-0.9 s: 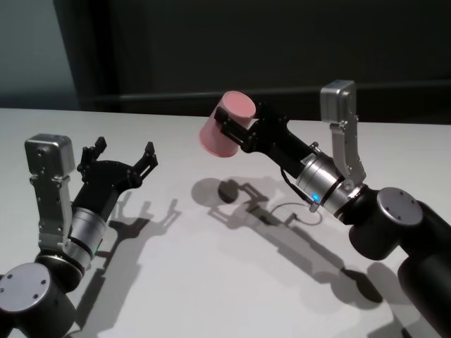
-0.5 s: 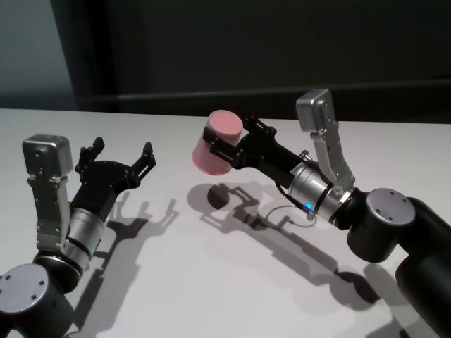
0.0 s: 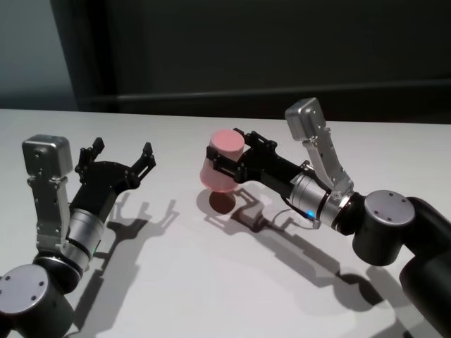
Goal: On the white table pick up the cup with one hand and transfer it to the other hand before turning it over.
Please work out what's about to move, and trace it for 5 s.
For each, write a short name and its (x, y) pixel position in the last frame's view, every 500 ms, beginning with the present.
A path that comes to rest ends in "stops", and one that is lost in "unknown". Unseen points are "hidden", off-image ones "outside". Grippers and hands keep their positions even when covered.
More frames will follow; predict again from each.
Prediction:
pink cup: (223, 161) (222, 173) (223, 181) (222, 186) (221, 190) (221, 194) stops
robot's right gripper: (225, 146) (224, 157) (222, 166) (221, 171) (220, 175) (221, 175) (220, 172) (220, 146) (245, 121) (277, 115) (309, 124)

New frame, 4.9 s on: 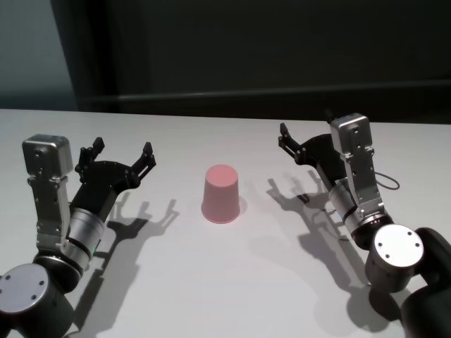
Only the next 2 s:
robot's right gripper: (303, 122) (323, 132) (331, 143) (335, 149) (338, 151)

